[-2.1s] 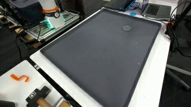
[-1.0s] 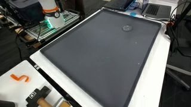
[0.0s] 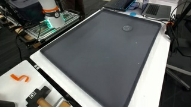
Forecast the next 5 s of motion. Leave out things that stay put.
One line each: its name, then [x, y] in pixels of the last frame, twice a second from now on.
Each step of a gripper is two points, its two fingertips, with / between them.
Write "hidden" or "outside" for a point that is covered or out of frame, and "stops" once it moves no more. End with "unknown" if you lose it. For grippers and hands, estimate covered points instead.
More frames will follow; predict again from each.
gripper: outside outside outside [131, 5]/outside [132, 9]/[130, 5] [134, 12]/[131, 9] [137, 14]/[134, 12] [139, 15]/[137, 13] [142, 16]/[141, 14] [144, 17]/[146, 13] [142, 19]/[146, 13]

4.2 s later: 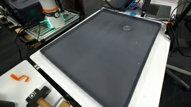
gripper: [143, 16]/[143, 14] [144, 18]/[147, 13] [140, 20]/[144, 13] [136, 22]/[140, 14] [132, 23]/[134, 14] [128, 21]/[129, 12] [127, 18]/[128, 9] [127, 14]/[128, 6] [125, 12]/[127, 3] [125, 10]/[127, 3] [127, 12]/[129, 5]

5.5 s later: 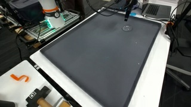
gripper: [126, 21]/[128, 14] [127, 25]/[129, 20] [128, 27]/[130, 22] [127, 29]/[129, 24] [127, 28]/[128, 26] [128, 27]/[128, 27] [128, 27]/[128, 27] [128, 27]/[128, 27] [128, 28]/[129, 25] [130, 24]/[132, 19] [132, 15]/[133, 10]

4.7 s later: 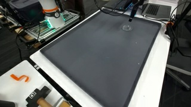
gripper: [130, 21]/[132, 16] [134, 12]/[134, 7] [138, 5]/outside [137, 5]/outside [133, 10]/outside [129, 15]/[128, 4] [128, 20]/[127, 10] [126, 22]/[125, 12] [125, 21]/[125, 11] [125, 17]/[125, 7] [126, 11]/[127, 1]

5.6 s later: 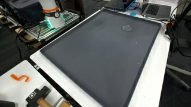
gripper: [126, 6]/outside [126, 3]/outside [130, 6]/[130, 3] [135, 9]/[133, 9] [138, 13]/[135, 12] [141, 15]/[138, 14] [142, 17]/[140, 15] [141, 18]/[140, 15] [139, 20]/[141, 15] [138, 20]/[141, 14] [137, 15]/[140, 9]

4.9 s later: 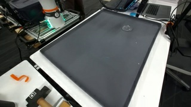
gripper: [137, 17]/[140, 11] [135, 10]/[138, 5] [134, 10]/[137, 5] [132, 15]/[138, 11] [130, 18]/[139, 16] [127, 22]/[137, 21] [123, 25]/[133, 24] [122, 26]/[132, 26] [122, 27]/[132, 26] [122, 27]/[132, 26] [123, 28]/[132, 27]

